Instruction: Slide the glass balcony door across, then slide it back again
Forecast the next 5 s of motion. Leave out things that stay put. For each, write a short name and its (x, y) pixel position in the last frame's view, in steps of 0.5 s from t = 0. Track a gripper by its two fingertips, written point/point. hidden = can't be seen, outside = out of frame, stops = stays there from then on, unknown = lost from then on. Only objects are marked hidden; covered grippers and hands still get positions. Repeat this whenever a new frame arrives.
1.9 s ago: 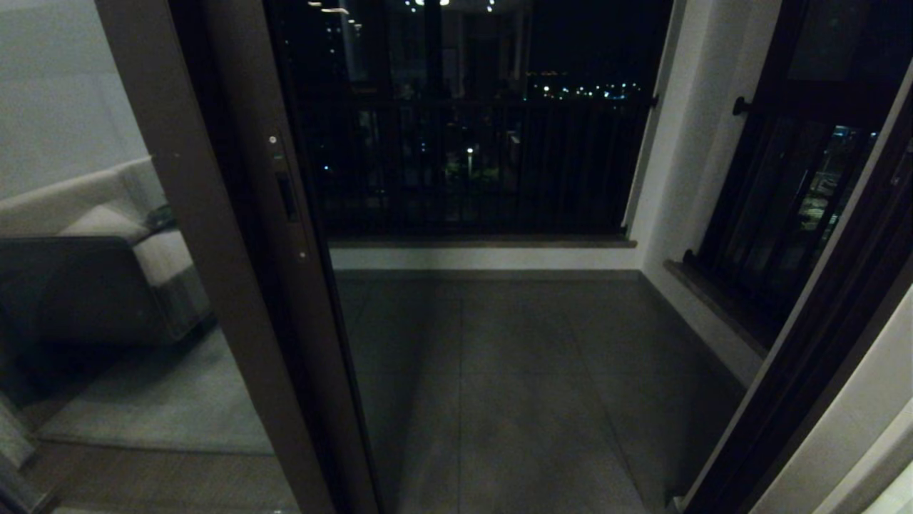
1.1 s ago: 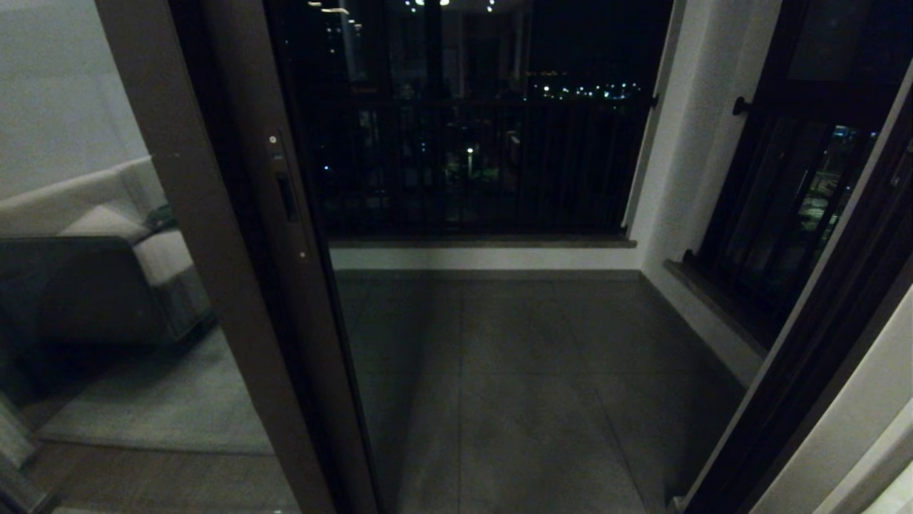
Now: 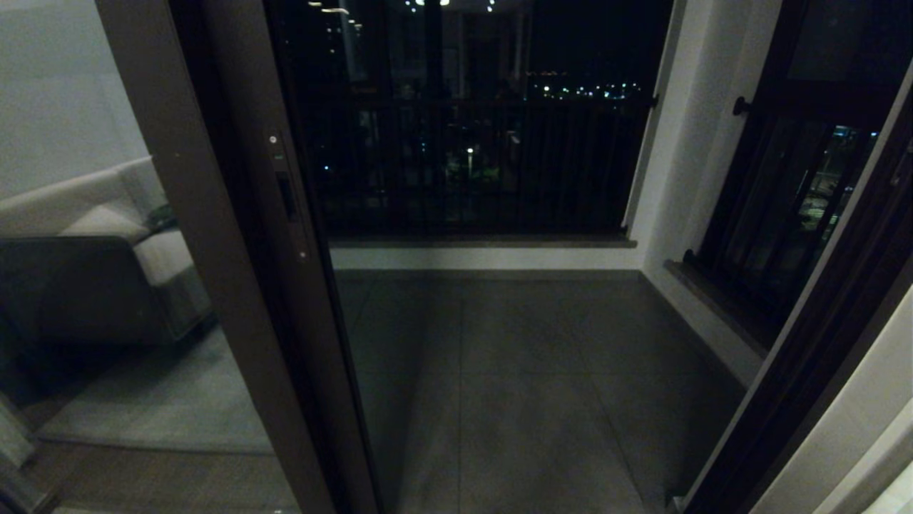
robot's left gripper: outside outside (192, 178)/(195, 178) (264, 155)/(267, 154) (293, 160)/(298, 160) (287, 166)/(333, 165) (289, 174)/(347, 176) (291, 176)/(352, 179) (292, 169)/(355, 170) (299, 168)/(360, 170) (306, 168)/(368, 170)

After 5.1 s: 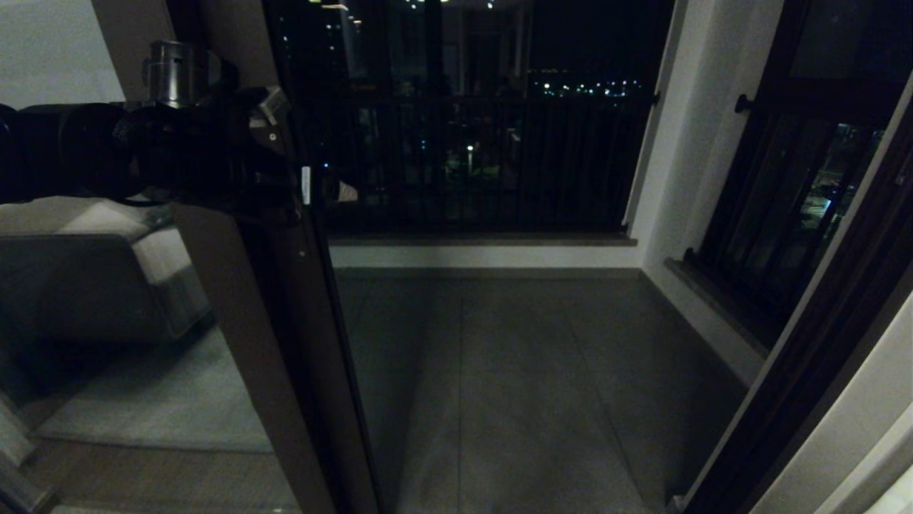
sliding glass door: (285, 246) (285, 246) (285, 246) (285, 246) (289, 246) (295, 246) (300, 246) (303, 246) (307, 246) (315, 245) (324, 244)
robot's left gripper: (308, 168)/(370, 170) (313, 167)/(376, 169) (319, 168)/(382, 170) (321, 168)/(384, 171) (327, 168)/(390, 172) (334, 170)/(397, 173) (339, 172)/(403, 176) (346, 174)/(410, 179) (358, 176)/(423, 182) (371, 176)/(435, 183) (391, 174)/(455, 181)

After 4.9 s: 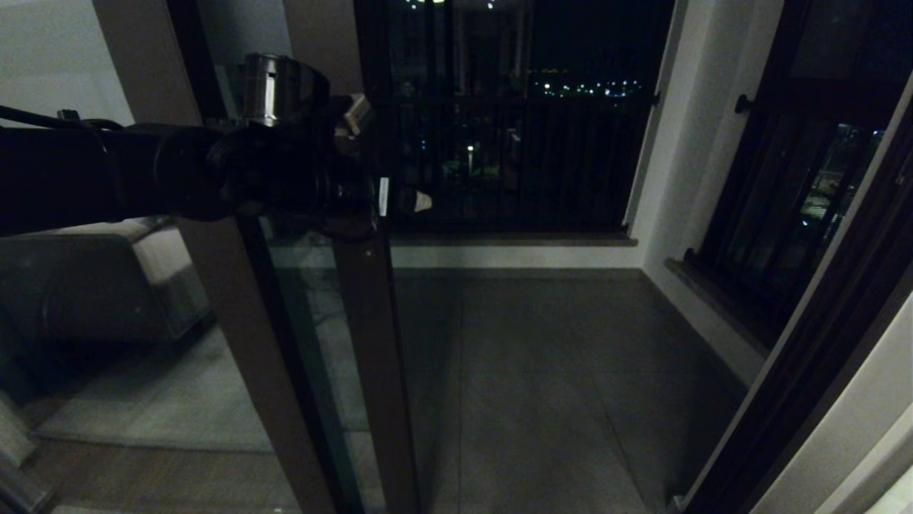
sliding glass door: (322, 244) (329, 243) (336, 243) (340, 243) (345, 242) (352, 241) (355, 241) (357, 241) (362, 240) (368, 240) (371, 239)
robot's left gripper: (385, 172)/(450, 180) (400, 177)/(465, 185) (412, 175)/(477, 184) (420, 174)/(486, 183) (430, 172)/(496, 182) (440, 171)/(506, 182) (445, 173)/(511, 184) (456, 173)/(523, 185) (467, 173)/(535, 185) (473, 177)/(541, 190) (481, 183)/(550, 198)

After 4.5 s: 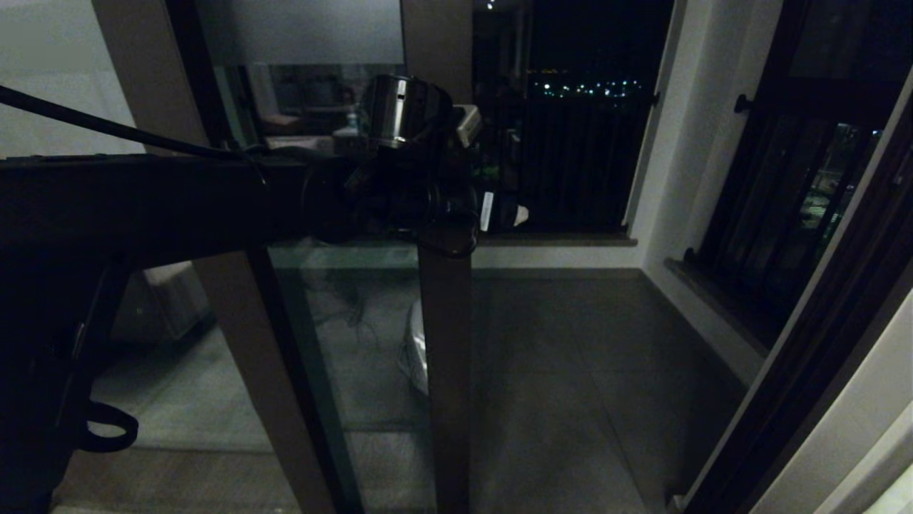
robot's left gripper: (472, 176)/(540, 190) (480, 183)/(549, 198) (490, 179)/(559, 194) (504, 175)/(576, 191) (513, 177)/(587, 195) (491, 182)/(570, 202) (339, 183)/(401, 197) (23, 301)/(26, 302) outside outside outside

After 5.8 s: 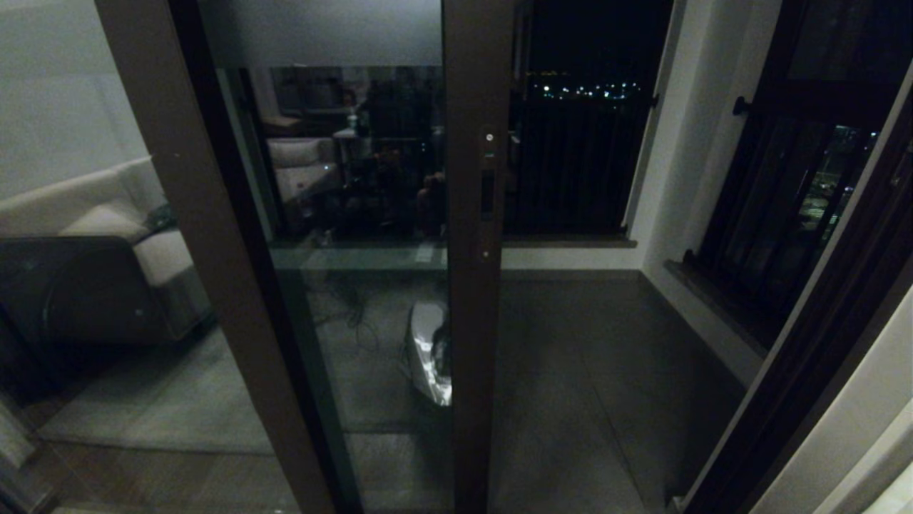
robot's right gripper: outside outside outside (777, 138)/(779, 138) (652, 178)/(655, 177) (581, 205)/(583, 204) (541, 171)/(543, 170) (516, 187)/(518, 187) (509, 172)/(512, 172) (522, 176)/(524, 175) (518, 177)/(521, 176)

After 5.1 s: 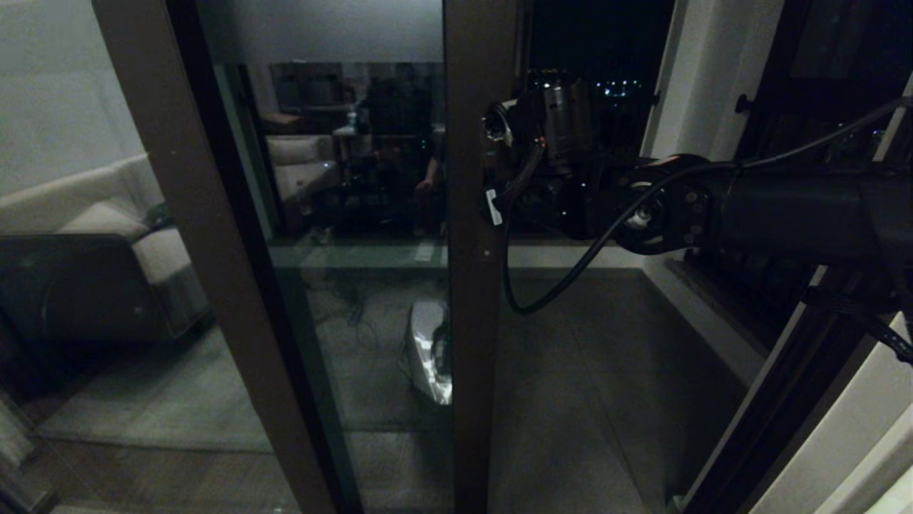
sliding glass door: (382, 238) (384, 238) (385, 238) (388, 238) (394, 237) (401, 236) (403, 235) (405, 234) (409, 234) (412, 234) (419, 234)
robot's right gripper: (519, 177)/(521, 176) (535, 175)/(538, 174) (544, 173)/(546, 172) (556, 172)/(558, 171) (564, 172)/(566, 171) (574, 169)/(576, 168) (582, 171)/(585, 170) (594, 181)/(597, 180) (601, 180)/(603, 179) (608, 185)/(610, 184) (622, 183)/(624, 182)

